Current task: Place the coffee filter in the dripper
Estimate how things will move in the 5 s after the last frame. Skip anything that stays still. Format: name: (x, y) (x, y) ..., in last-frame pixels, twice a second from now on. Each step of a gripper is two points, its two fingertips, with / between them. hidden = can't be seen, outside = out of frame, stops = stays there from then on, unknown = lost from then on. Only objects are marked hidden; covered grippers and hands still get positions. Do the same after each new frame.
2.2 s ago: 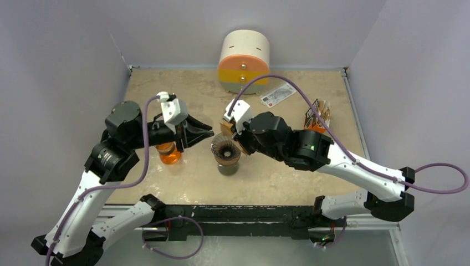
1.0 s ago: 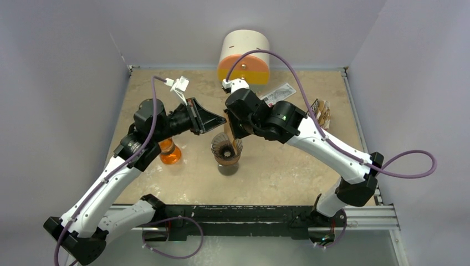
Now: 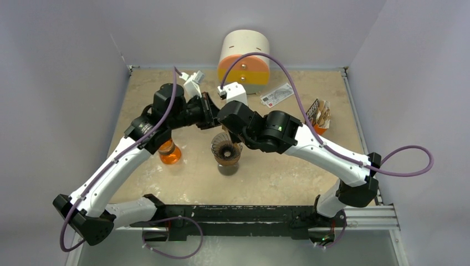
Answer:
brown paper coffee filter: (228, 134) (223, 138) (223, 140) (224, 147) (223, 151) (223, 152) (224, 150) stops
robot's left gripper: (231, 119)/(232, 119) (233, 127)/(234, 127) (230, 136)/(231, 137) (226, 139)/(227, 139) (228, 138)/(229, 138) (228, 146)/(229, 146) (227, 148)/(228, 149) stops
robot's right gripper: (234, 127)/(234, 127) (233, 130)/(233, 130) (233, 133)/(233, 133) (236, 134)/(236, 134) (230, 140)/(230, 140) (231, 144)/(231, 144) (231, 146)/(231, 146) (233, 146)/(233, 146) stops

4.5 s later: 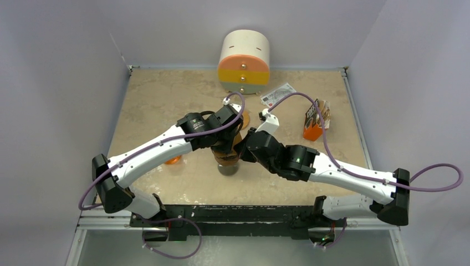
robot's right gripper: (236, 146)/(236, 146) (235, 145)/(236, 146) (237, 145)/(243, 146) (251, 141)/(258, 143) stops

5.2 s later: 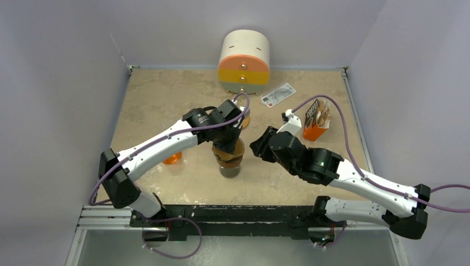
robot's left gripper: (233, 152)/(233, 153) (232, 152)/(233, 153) (231, 152)/(236, 154) (228, 151)/(237, 155) (226, 152)/(237, 157) (230, 153)/(235, 156) (235, 146)/(236, 146) (220, 145)/(221, 146) (216, 168)/(216, 169) (220, 176)/(221, 176) (226, 175)/(226, 174)
robot's right gripper: (252, 144)/(258, 146) (252, 144)/(259, 146) (253, 144)/(260, 146) (253, 145)/(260, 147) (253, 145)/(260, 147) (253, 145)/(260, 147) (255, 148)/(262, 150) (262, 154)/(265, 154) (267, 153)/(267, 153) stops

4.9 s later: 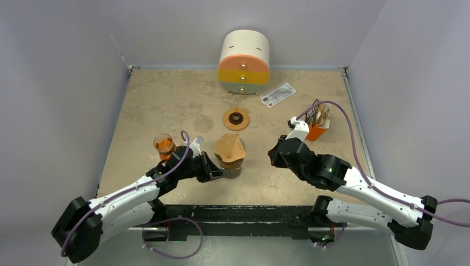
brown paper coffee filter: (230, 148) (231, 147) (238, 140) (251, 128) (265, 113) (274, 103) stops
glass dripper with grey base: (231, 157) (232, 156) (238, 150) (250, 138) (264, 125) (272, 116) stops
robot's left gripper: (224, 174)/(225, 174) (230, 172)/(230, 172) (237, 167)/(237, 167) (249, 156)/(249, 156) (262, 142)/(262, 141) (270, 131)/(271, 130) (263, 136)/(264, 136) (237, 132)/(243, 133) (182, 130)/(200, 132) (141, 139)/(161, 135) (142, 144)/(157, 139)
robot's right gripper: (270, 152)/(270, 152) (271, 151)/(271, 151) (274, 150)/(274, 150) (281, 151)/(281, 151) (291, 152)/(291, 152) (299, 154)/(299, 154) (301, 153)/(301, 153) (288, 145)/(294, 145) (274, 145)/(288, 142) (266, 145)/(280, 142) (266, 145)/(280, 142)

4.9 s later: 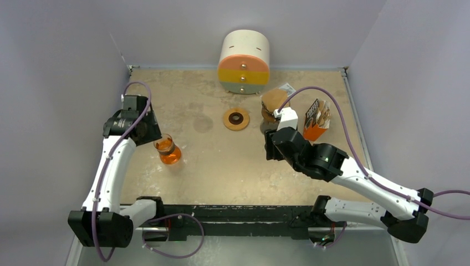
orange glass carafe: (168, 150) (168, 150) (171, 149) (174, 148) (199, 154) (224, 158) (243, 161) stops
robot's left gripper: (141, 143)/(156, 138) (150, 147)/(158, 144) (157, 145)/(158, 144) (162, 144)/(162, 144) (186, 147)/(187, 147) (218, 149)/(219, 150) (236, 152)/(237, 152) (235, 151)/(240, 153) (229, 123)/(239, 126) (222, 111)/(231, 113) (222, 111)/(234, 112)
robot's right gripper: (266, 145)/(280, 142) (267, 145)/(281, 141) (267, 145)/(281, 142) (268, 145)/(282, 142) (270, 146)/(284, 142) (276, 148)/(290, 145) (280, 150)/(295, 147) stops

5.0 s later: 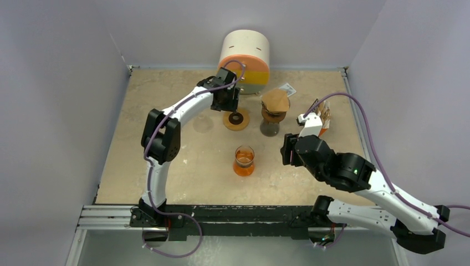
robot's left gripper: (222, 110)/(234, 111) (221, 112)/(235, 112) (221, 118)/(235, 118) (225, 118)/(233, 118) (225, 118)/(233, 118) (229, 112)/(231, 112) (226, 116)/(231, 116) (230, 119)/(235, 120) (234, 118)/(239, 118) (236, 120)/(238, 120) (238, 120)/(238, 120)

